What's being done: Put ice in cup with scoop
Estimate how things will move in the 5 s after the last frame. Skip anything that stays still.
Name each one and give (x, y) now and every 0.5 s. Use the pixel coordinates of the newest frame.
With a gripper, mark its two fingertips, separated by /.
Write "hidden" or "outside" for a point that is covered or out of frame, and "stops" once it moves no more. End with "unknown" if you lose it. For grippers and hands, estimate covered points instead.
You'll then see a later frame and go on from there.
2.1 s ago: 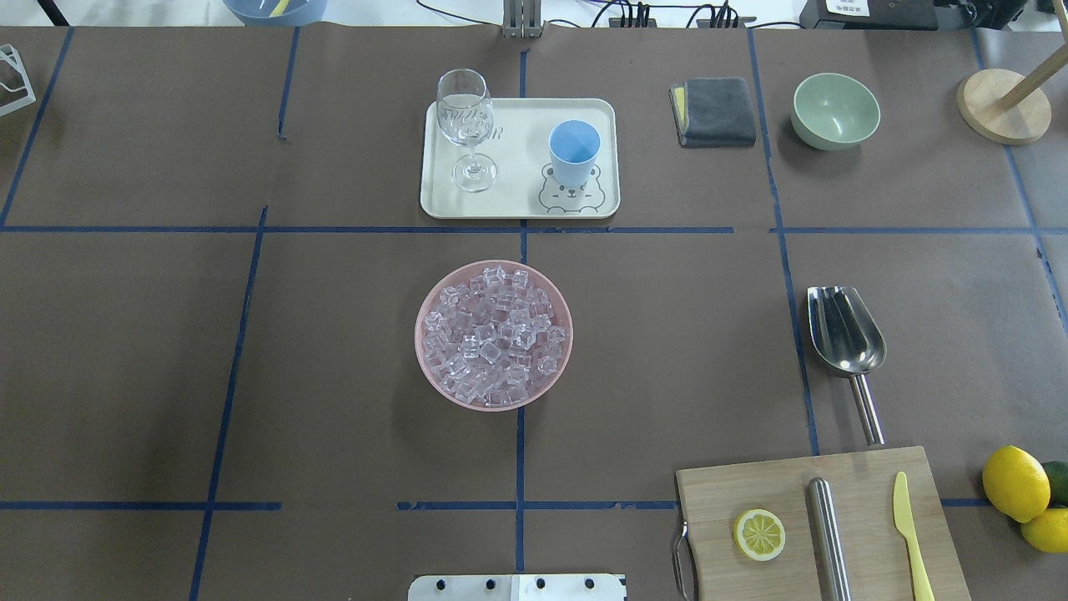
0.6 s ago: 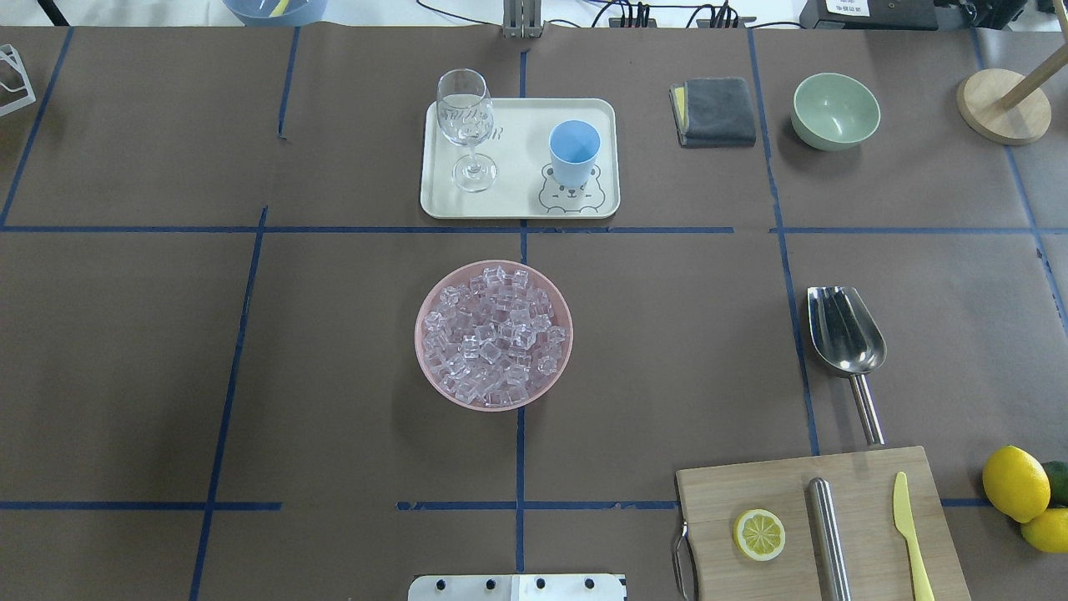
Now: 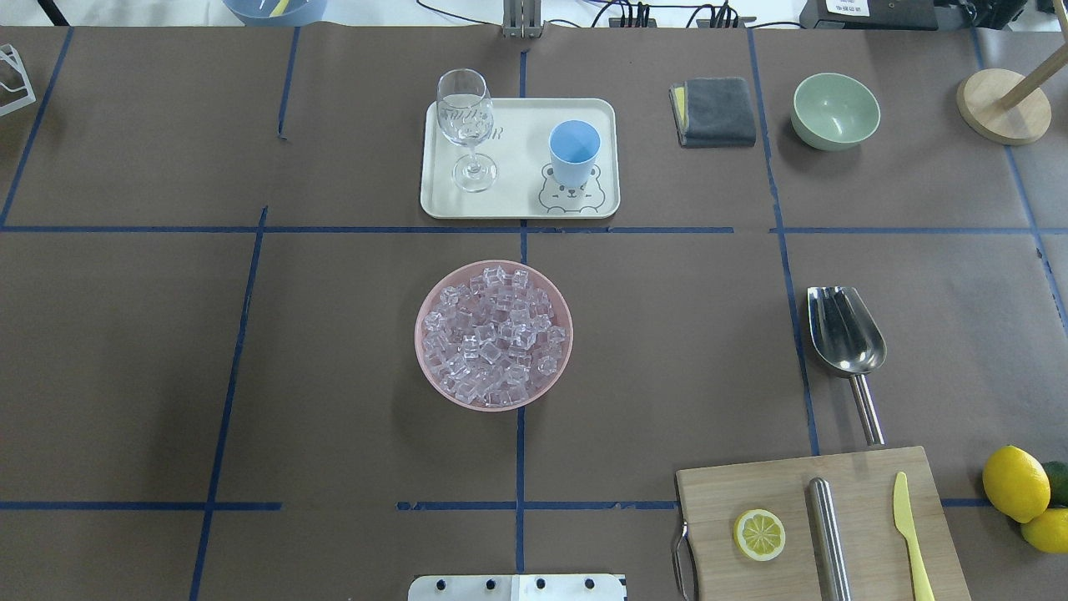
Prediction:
robot's left gripper: outside outside (111, 163)/(130, 213) (252, 246)/(253, 304) (365, 321)/(360, 381) (408, 336)/(403, 397) (419, 334)/(415, 395) stops
robot's right gripper: outside outside (1055, 209)/outside (1032, 212)/outside (1025, 212)/outside (1004, 211)/(1062, 199) (950, 234)/(1011, 229) (915, 308)/(981, 310) (857, 375)/(924, 378) (837, 407)/(897, 409) (842, 416)/(877, 417)

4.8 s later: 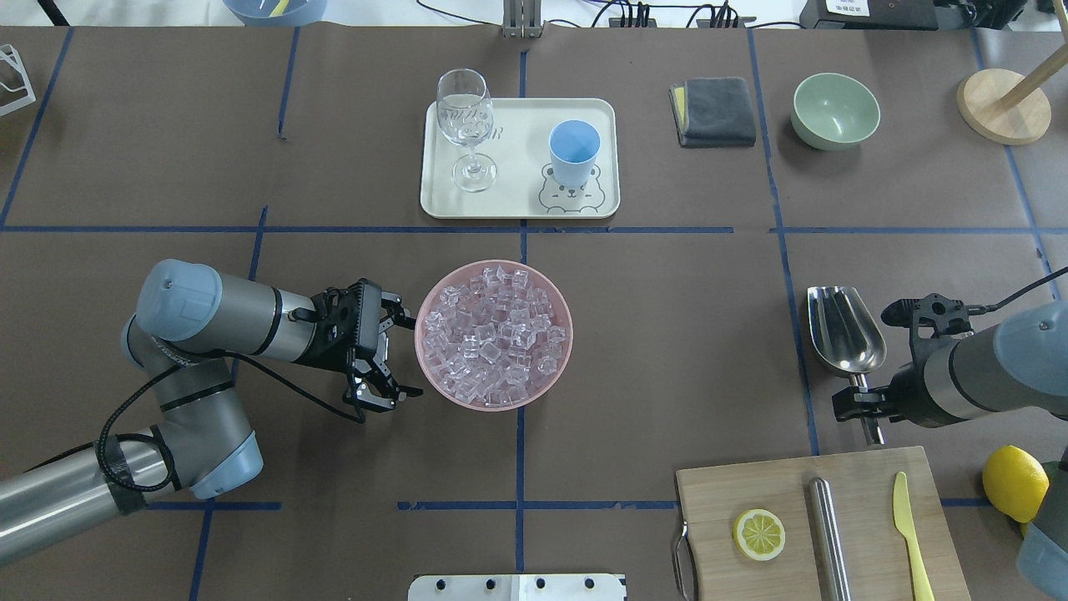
metal scoop: (848, 347) (844, 344) (839, 340) (813, 334) (786, 331) (740, 333) (686, 336) (614, 346) (574, 360) (561, 361) (540, 349)
robot's right gripper: (835, 414)/(889, 415) (850, 417)/(865, 418) (843, 413)/(857, 413) (839, 403)/(851, 397) (828, 402)/(839, 393) (803, 398)/(812, 386) (734, 402)/(746, 389) (668, 402)/(680, 387) (668, 400)/(676, 384) (667, 395)/(674, 378) (640, 382)/(648, 366)

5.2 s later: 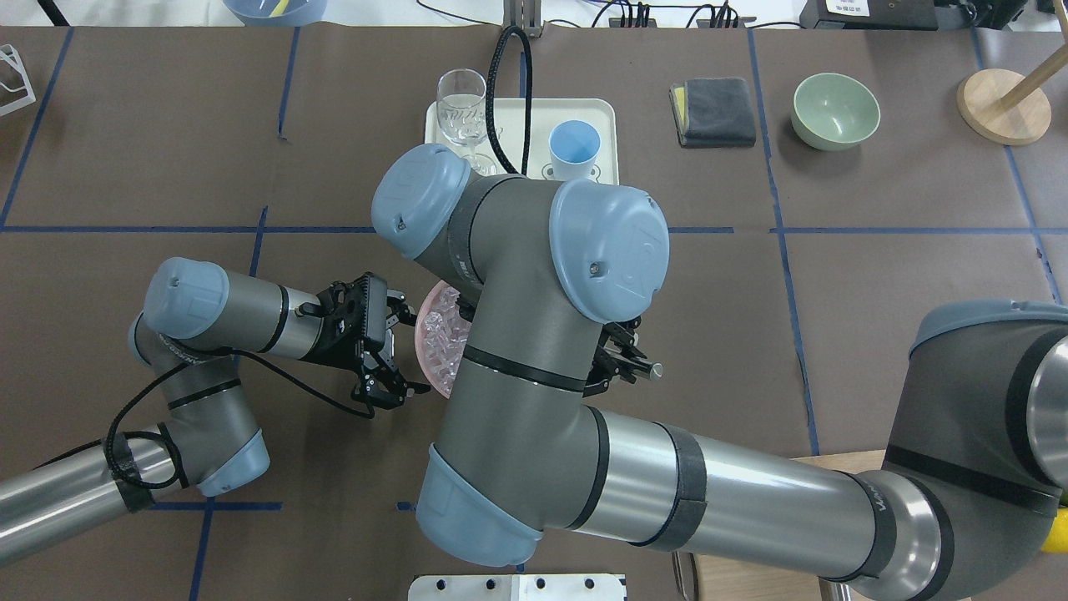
metal scoop: (529, 346) (514, 344) (502, 344) (499, 347) (503, 350) (508, 353) (509, 357) (509, 357) (512, 344) (524, 319) (546, 276)
robot's right gripper: (630, 379)/(637, 362) (614, 378)/(622, 362) (593, 383)/(600, 368) (584, 384)/(591, 369) (583, 384)/(590, 369) (596, 389)/(603, 374) (593, 396)/(600, 382) (583, 394)/(590, 381) (590, 386)/(597, 372) (595, 370)/(603, 356) (611, 342)/(621, 329)

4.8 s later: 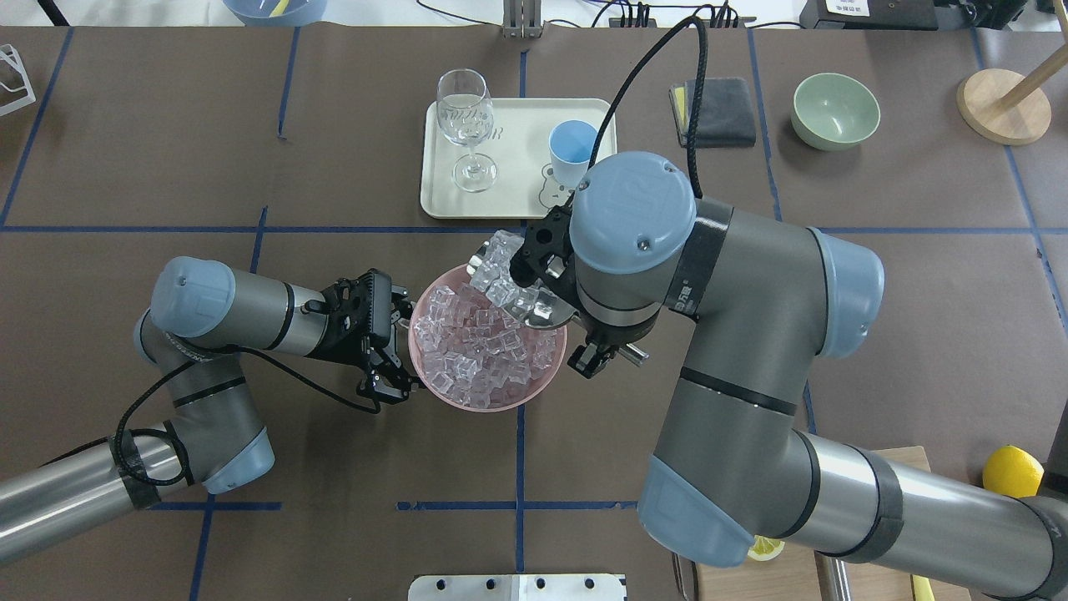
metal scoop: (534, 294) (567, 244) (599, 198) (602, 167) (601, 148) (603, 138) (611, 132) (617, 129) hidden hidden hidden
robot's right gripper: (606, 353)/(615, 340) (619, 318)/(632, 308) (636, 278)/(652, 272) (635, 236)/(650, 230) (639, 214)/(653, 208) (649, 208)/(663, 200) (666, 207)/(679, 197) (677, 203)/(690, 193) (681, 200)/(694, 190) (679, 193)/(692, 182) (679, 192)/(692, 181)

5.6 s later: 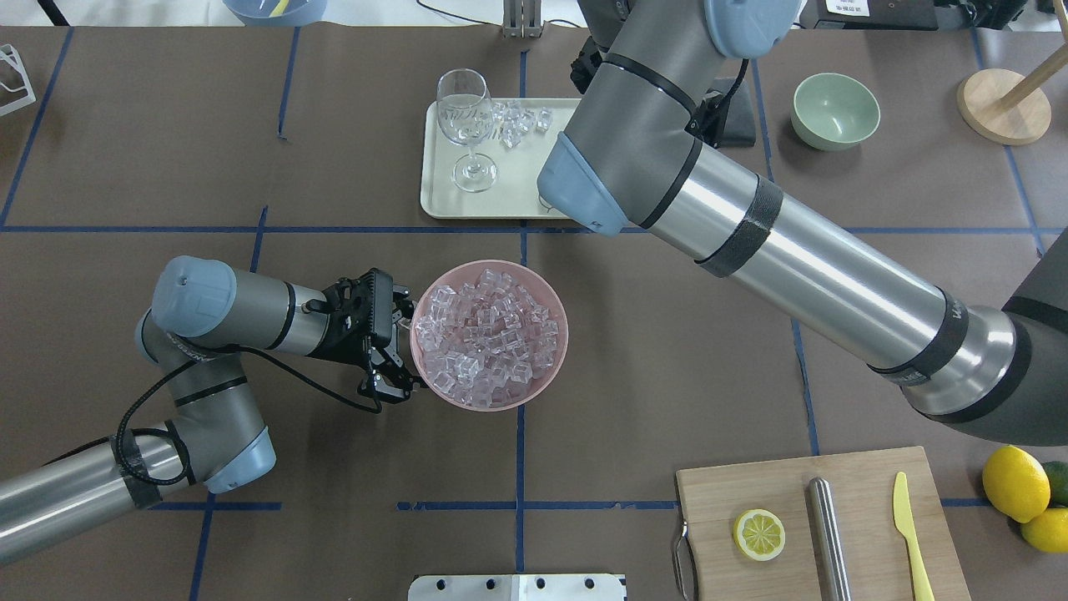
metal scoop: hidden hidden hidden hidden hidden hidden (778, 145) (868, 208) (885, 266) (864, 303) (853, 319)
robot's right gripper: (687, 199)/(700, 188) (695, 202)/(707, 191) (719, 201)/(730, 189) (723, 199)/(734, 187) (718, 182)/(730, 171) (720, 165)/(736, 158) (803, 221)/(821, 217) (898, 297)/(917, 294) (905, 342)/(922, 342) (858, 396)/(874, 396) (855, 418)/(871, 418)

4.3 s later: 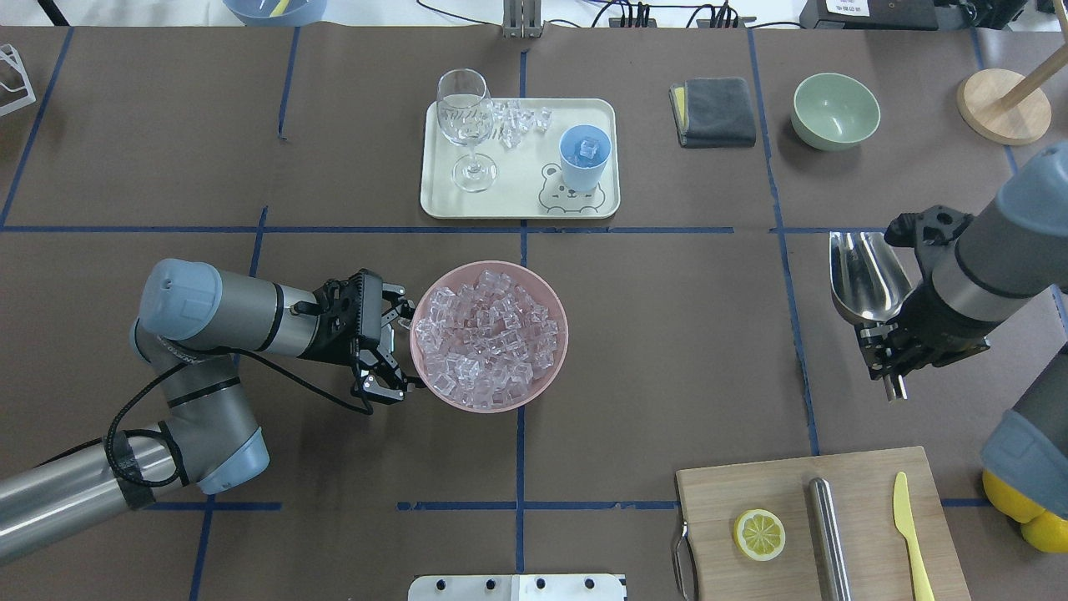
metal scoop: (869, 296) (858, 311) (847, 327) (836, 343) stops
robot's left gripper: (428, 324)/(427, 384) (427, 324)/(427, 385) (428, 325)/(427, 385) (428, 325)/(427, 385) (428, 325)/(427, 386) (424, 317)/(424, 377) (389, 282)/(392, 341) (292, 224)/(304, 279) (99, 154)/(127, 196) outside outside
robot's right gripper: (874, 373)/(891, 373) (857, 412)/(874, 413) (848, 419)/(864, 419) (838, 416)/(854, 416) (818, 407)/(873, 409) (838, 340)/(906, 340) (984, 269)/(1054, 250) outside outside outside outside

